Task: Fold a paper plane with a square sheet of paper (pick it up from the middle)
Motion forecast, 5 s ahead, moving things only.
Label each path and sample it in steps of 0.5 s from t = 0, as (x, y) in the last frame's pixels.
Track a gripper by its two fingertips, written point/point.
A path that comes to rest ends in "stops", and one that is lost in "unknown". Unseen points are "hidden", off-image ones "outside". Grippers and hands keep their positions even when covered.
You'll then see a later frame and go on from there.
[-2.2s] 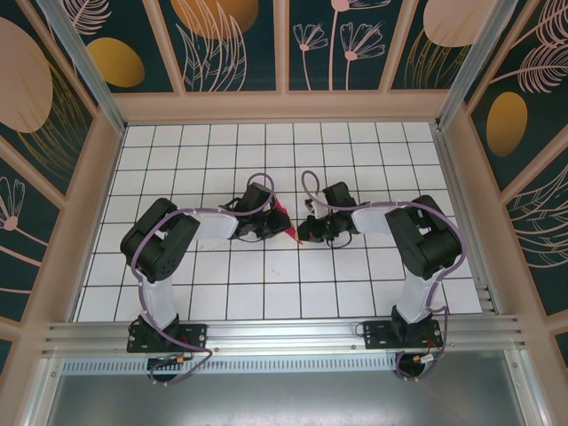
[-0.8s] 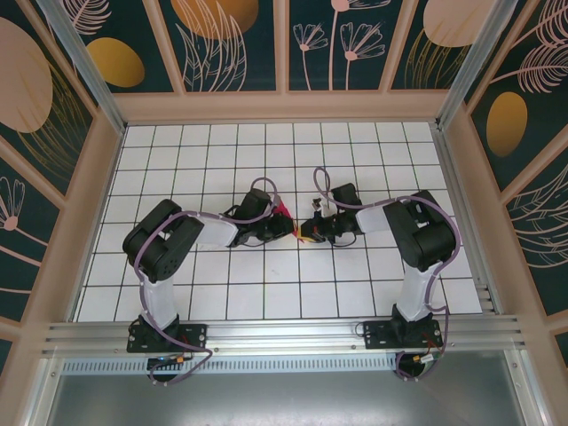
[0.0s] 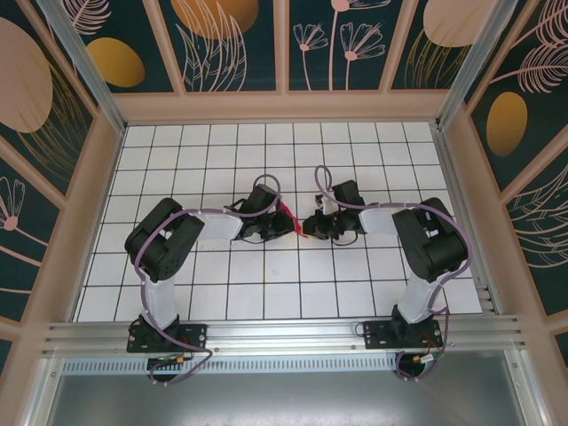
robot's left gripper: (290, 229)/(292, 228) (290, 229)/(292, 228) (290, 229)/(292, 228) (290, 228)/(292, 227) (292, 220)/(296, 219) (290, 222)/(293, 221) (290, 222)/(293, 221) (291, 222)/(293, 221) (287, 209)/(292, 208) (281, 211)/(286, 211) (279, 214)/(285, 213)
robot's right gripper: (301, 232)/(303, 232) (303, 226)/(306, 227) (299, 231)/(299, 231) (301, 234)/(301, 234) (300, 235)/(301, 235) (301, 235)/(301, 236) (309, 243)/(309, 243) (301, 231)/(302, 232) stops

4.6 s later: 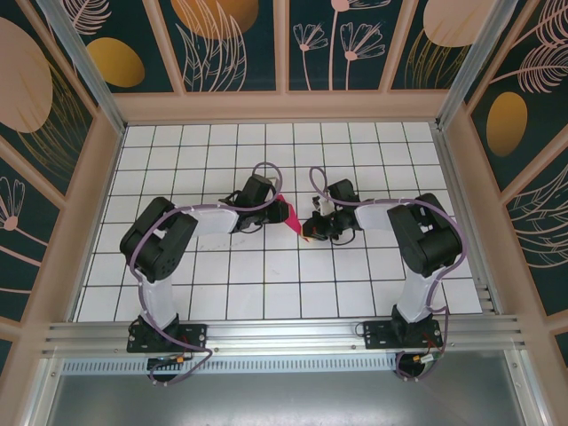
robot's left gripper: (280, 212)/(286, 211) (279, 213)/(285, 213) (274, 210)/(280, 209) (263, 203)/(270, 201) (249, 199)/(257, 196) (291, 220)/(293, 220) (288, 219)/(291, 218) (267, 205)/(269, 204) (253, 198)/(256, 196) (241, 193)/(247, 191) (265, 201)/(269, 200)
robot's right gripper: (303, 235)/(303, 235) (303, 235)/(303, 235) (303, 236)/(304, 236) (303, 235)/(304, 236) (303, 235)/(304, 236) (303, 235)/(304, 236) (304, 236)/(304, 236) (304, 236)/(304, 236) (304, 236)/(304, 236) (304, 230)/(309, 232) (304, 212)/(311, 213)

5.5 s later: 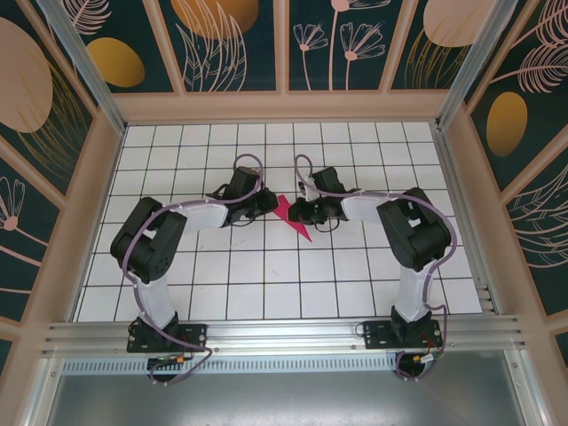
pink folded paper: (287, 213) (288, 214) (288, 214) (287, 213) (287, 213) (288, 213) (288, 214) (288, 214) (290, 214) (297, 204) (304, 196)
robot's left gripper: (273, 203)/(276, 202) (277, 211)/(280, 210) (274, 209)/(277, 207) (257, 199)/(260, 197) (255, 195)/(259, 194) (263, 197)/(274, 193) (276, 202)/(298, 198) (272, 207)/(290, 206) (276, 212)/(286, 210) (285, 205)/(286, 205) (293, 190)/(294, 190)
robot's right gripper: (288, 218)/(290, 218) (289, 222)/(291, 222) (291, 222)/(292, 222) (291, 222)/(292, 222) (290, 222)/(292, 222) (304, 198)/(317, 201) (328, 204)/(346, 211) (330, 201)/(347, 210) stops

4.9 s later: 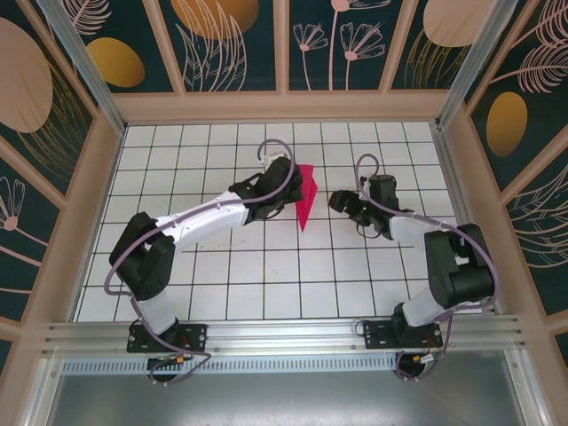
pink folded paper: (304, 192) (304, 215) (300, 223) (299, 225) (298, 225) (300, 223) (305, 218) (310, 213) (317, 211) stops
robot's left gripper: (292, 186)/(292, 186) (294, 208)/(294, 208) (289, 217)/(290, 217) (285, 221)/(286, 221) (285, 222)/(285, 222) (287, 222)/(288, 222) (289, 221)/(289, 221) (278, 220)/(288, 215) (249, 218)/(272, 206) (245, 220)/(270, 208) (245, 221)/(270, 209)
robot's right gripper: (331, 200)/(346, 209) (316, 205)/(324, 209) (302, 216)/(310, 218) (300, 221)/(312, 224) (296, 226)/(309, 230) (292, 235)/(306, 238) (301, 236)/(306, 237) (309, 231)/(310, 231) (320, 219)/(321, 219) (317, 219)/(323, 219) (315, 218)/(317, 219)

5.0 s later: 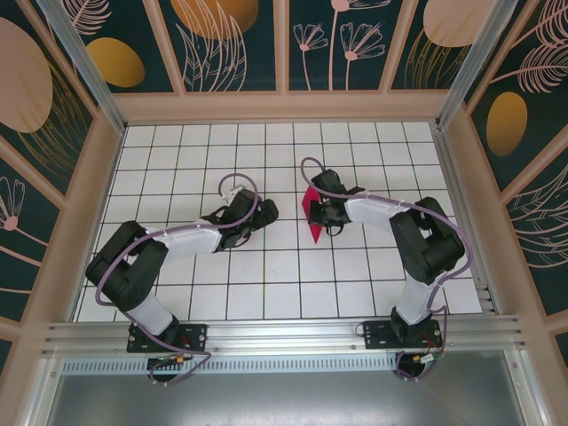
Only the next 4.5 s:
pink folded paper: (314, 210) (311, 209) (309, 207) (306, 199) (304, 184) (308, 177) stops
robot's left gripper: (245, 221)/(270, 209) (245, 222)/(270, 210) (245, 222)/(270, 210) (244, 223)/(269, 211) (240, 225)/(266, 213) (240, 225)/(266, 213) (238, 211)/(265, 200) (183, 174)/(213, 159) (141, 209)/(171, 194) (146, 199)/(178, 191)
robot's right gripper: (315, 218)/(317, 219) (314, 216)/(315, 216) (310, 215)/(315, 215) (311, 213)/(312, 213) (307, 185)/(309, 185) (310, 185)/(315, 185) (305, 180)/(319, 180) (352, 130)/(384, 139) (401, 187)/(430, 201) (389, 186)/(419, 194)

